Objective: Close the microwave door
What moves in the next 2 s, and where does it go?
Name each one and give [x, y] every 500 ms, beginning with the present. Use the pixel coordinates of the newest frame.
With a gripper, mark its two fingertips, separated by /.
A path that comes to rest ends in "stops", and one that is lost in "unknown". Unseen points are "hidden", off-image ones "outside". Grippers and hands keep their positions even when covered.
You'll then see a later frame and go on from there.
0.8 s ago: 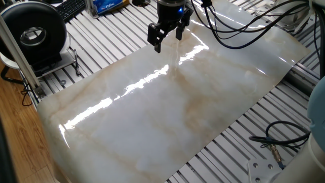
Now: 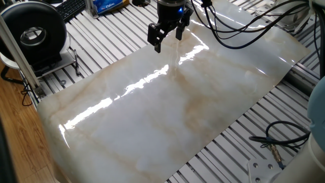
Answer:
gripper: [157, 51]/[177, 40] [157, 51]/[177, 40] [160, 50]/[175, 42] [167, 48]/[167, 48] [167, 48]/[167, 48]

